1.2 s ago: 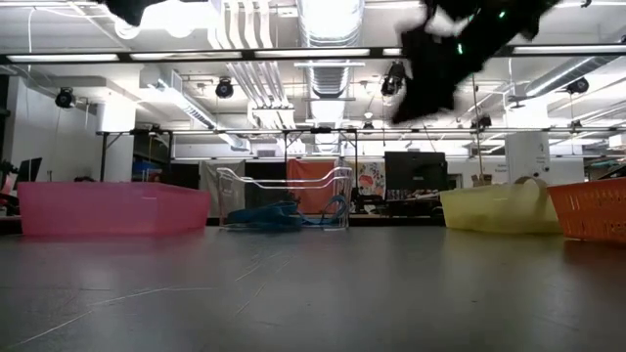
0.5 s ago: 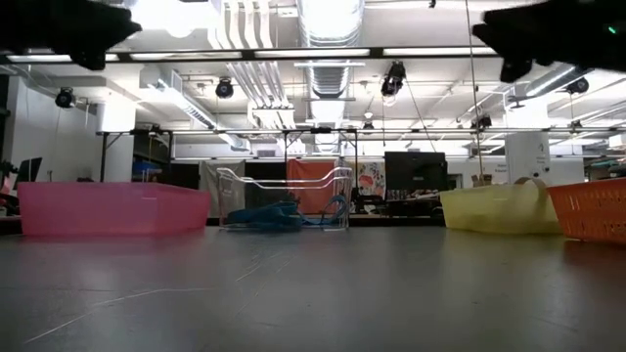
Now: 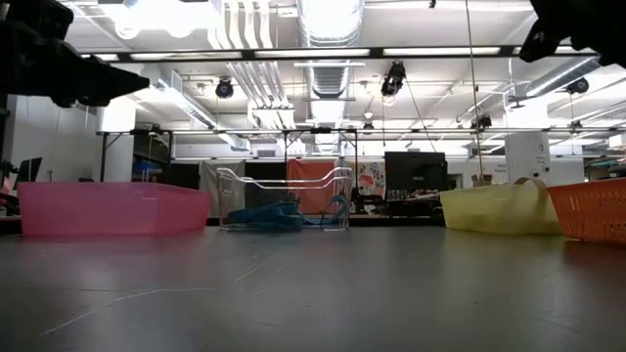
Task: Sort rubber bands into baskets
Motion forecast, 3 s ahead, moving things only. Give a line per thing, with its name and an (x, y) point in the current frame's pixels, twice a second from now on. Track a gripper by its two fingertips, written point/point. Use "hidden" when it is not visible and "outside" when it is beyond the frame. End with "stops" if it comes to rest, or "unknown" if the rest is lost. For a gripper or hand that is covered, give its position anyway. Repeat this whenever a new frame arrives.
left gripper: (150, 84)/(149, 79) (150, 90)/(149, 85) (150, 96)/(150, 91) stops

